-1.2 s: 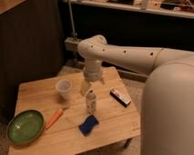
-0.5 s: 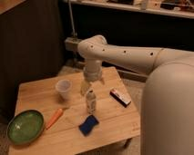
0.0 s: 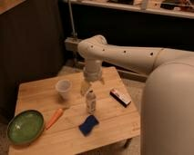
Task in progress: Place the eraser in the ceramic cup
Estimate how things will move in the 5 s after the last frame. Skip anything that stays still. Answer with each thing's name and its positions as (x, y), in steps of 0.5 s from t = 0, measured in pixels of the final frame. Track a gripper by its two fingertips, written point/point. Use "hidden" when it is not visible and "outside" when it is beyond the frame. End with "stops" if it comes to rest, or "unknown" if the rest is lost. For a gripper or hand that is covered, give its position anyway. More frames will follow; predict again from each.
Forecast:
robot's right gripper: (84, 95)/(101, 84) (84, 95)/(101, 84) (87, 93)/(104, 83) (107, 83)/(122, 74) (113, 81)/(127, 72) (112, 86)/(125, 76) (110, 94)/(121, 83) (109, 94)/(120, 84) (107, 96)/(117, 84) (109, 98)/(117, 86) (109, 100)/(116, 89)

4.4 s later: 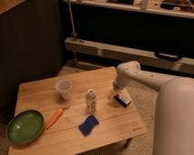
black and white eraser: (120, 98) (120, 98) (119, 99) (116, 93) (109, 80) (98, 67) (77, 65) (64, 71) (57, 75) (57, 77) (59, 79)
robot's right gripper: (108, 98)/(117, 86) (108, 100)/(116, 88) (110, 97)/(113, 93) (111, 87)/(112, 86) (105, 70)/(106, 70) (85, 57)/(85, 56) (66, 61)/(66, 60) (54, 68)/(54, 67) (49, 72)/(49, 71) (52, 74)/(51, 73) (53, 78)/(51, 70)

